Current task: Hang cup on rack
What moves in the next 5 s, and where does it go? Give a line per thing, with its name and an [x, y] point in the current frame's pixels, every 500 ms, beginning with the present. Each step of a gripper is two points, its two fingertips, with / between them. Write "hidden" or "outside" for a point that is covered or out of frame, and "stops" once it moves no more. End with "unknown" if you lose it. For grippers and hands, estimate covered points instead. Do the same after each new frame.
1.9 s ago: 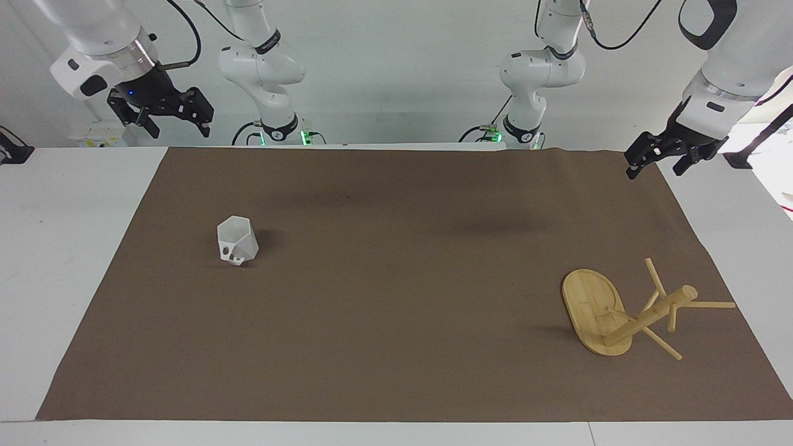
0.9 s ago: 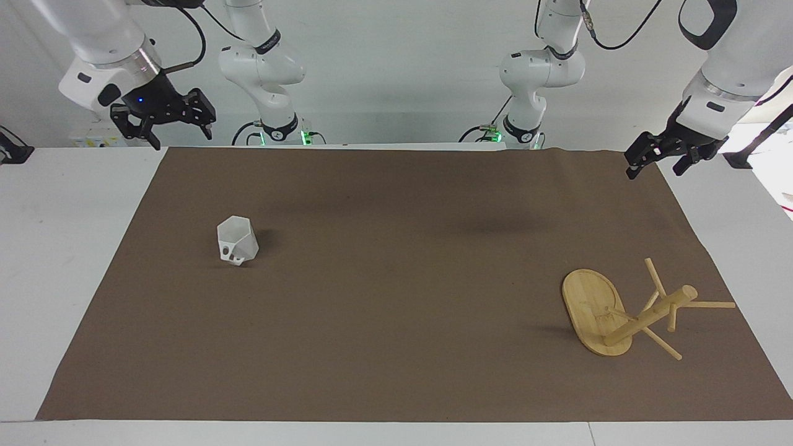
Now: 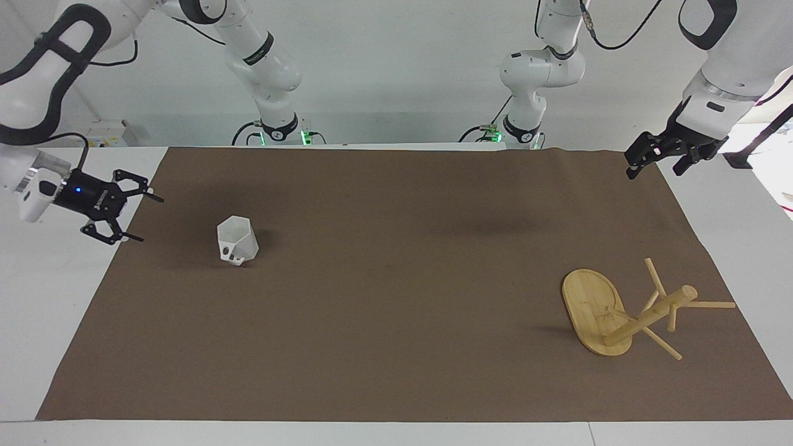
white faceted cup: [237, 240] [237, 240] [237, 240] [237, 240] [238, 240] [238, 240] [240, 240] [254, 237] [300, 232] [362, 224] [387, 218]
robot's left gripper: [633, 175]/[677, 171] [633, 175]/[677, 171] [633, 175]/[677, 171] [633, 175]/[677, 171] [632, 174]/[675, 170] [630, 174]/[674, 170] [630, 174]/[673, 170] [622, 174]/[666, 171] [579, 174]/[623, 171] [487, 167]/[524, 154] [429, 188]/[461, 171]
robot's right gripper: [144, 240]/[162, 204] [197, 255]/[205, 224] [215, 252]/[222, 221] [230, 255]/[237, 224] [234, 256]/[241, 226] [238, 255]/[245, 225] [245, 255]/[250, 227] [258, 252]/[261, 227] [315, 246]/[314, 219] [374, 242]/[373, 214] [395, 236]/[395, 208]

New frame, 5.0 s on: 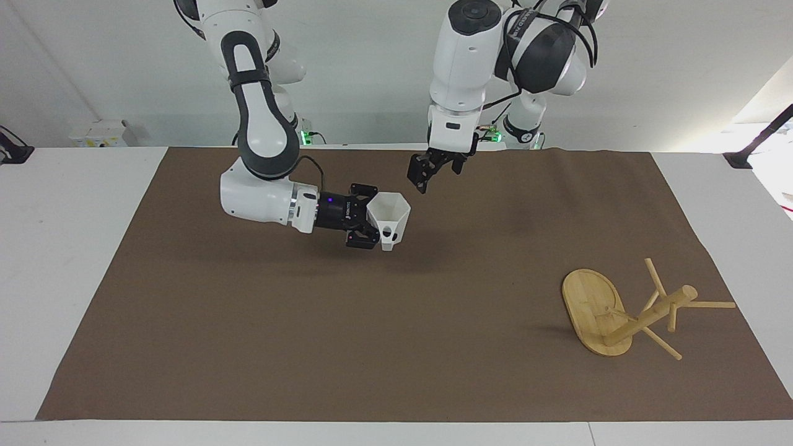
white faceted cup: [389, 218] [395, 219] [394, 221] [394, 221] [394, 221] [400, 227] [429, 249] [485, 296] [531, 295] [565, 302] [583, 312]
robot's left gripper: [425, 190]/[457, 172] [394, 206]/[425, 188] [395, 211]/[422, 196] [410, 215]/[415, 212] [412, 214]/[414, 213] [414, 215]/[415, 214] [450, 238]/[452, 237] [494, 278]/[495, 278] [545, 278]/[545, 277] [573, 285]/[573, 284] [591, 294]/[591, 294]
robot's right gripper: [396, 236]/[396, 208] [403, 236]/[403, 208] [401, 238]/[402, 210] [402, 238]/[402, 210] [401, 238]/[402, 210] [376, 235]/[379, 202] [289, 241]/[292, 208] [228, 241]/[237, 206] [173, 224]/[202, 190] [142, 162]/[189, 147] [148, 131]/[196, 131]

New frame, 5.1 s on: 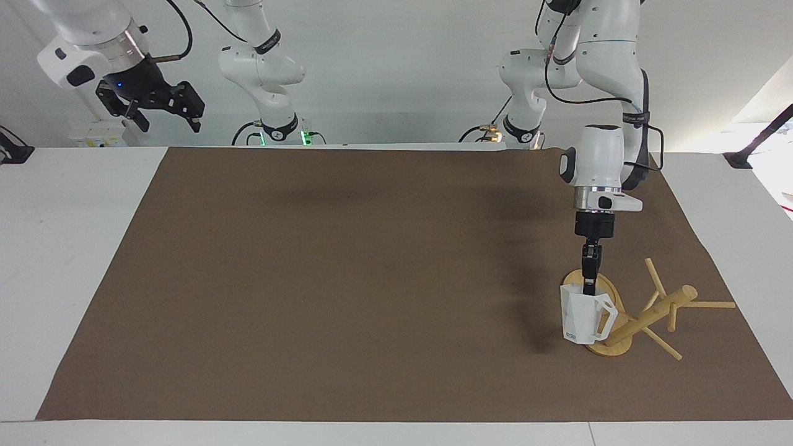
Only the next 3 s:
white faceted cup: [586, 315] [598, 317] [606, 322] stops
robot's left gripper: [591, 296]/[591, 296] [602, 298]/[602, 298] [600, 301]/[600, 295] [596, 296]/[598, 282] [585, 279]/[589, 258] [580, 257]/[590, 231] [591, 222]/[618, 205]

